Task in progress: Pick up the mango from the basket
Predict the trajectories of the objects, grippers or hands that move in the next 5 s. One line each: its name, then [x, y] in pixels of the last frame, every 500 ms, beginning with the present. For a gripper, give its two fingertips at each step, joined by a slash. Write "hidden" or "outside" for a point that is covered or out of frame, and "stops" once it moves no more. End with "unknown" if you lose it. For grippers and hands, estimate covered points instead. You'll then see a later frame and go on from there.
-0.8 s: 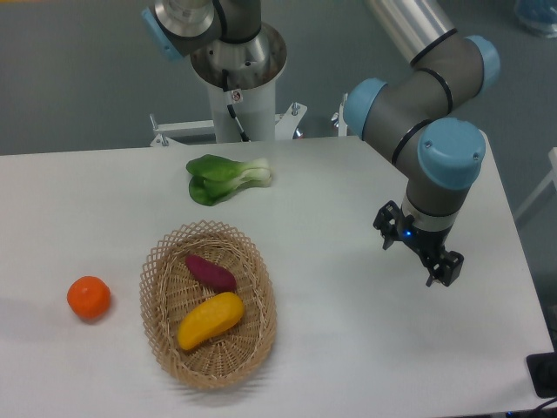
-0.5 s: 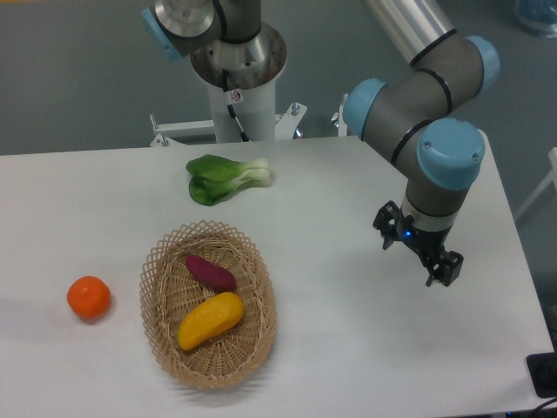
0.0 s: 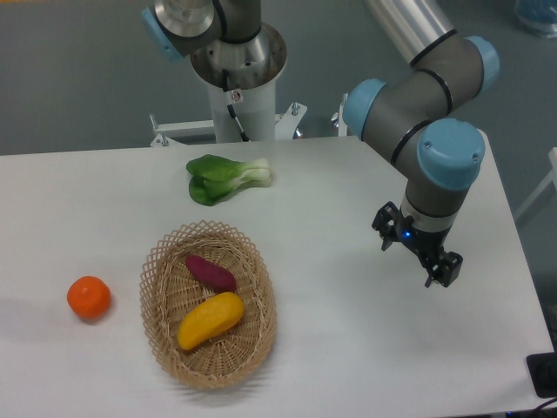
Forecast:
yellow mango: [211, 320] [211, 320] [211, 320] [211, 320] [211, 320] [211, 320] [210, 321] [209, 322] [221, 325] [256, 328] [293, 317]
gripper: [429, 282]/[389, 248] [396, 291]/[355, 259] [339, 310]/[295, 280] [290, 321]/[248, 291] [248, 323]/[209, 293] [228, 326]/[190, 297] [226, 331]/[188, 303] [214, 324]/[201, 315] [226, 326]/[212, 317] [265, 327]/[249, 319] [313, 322]/[293, 314]

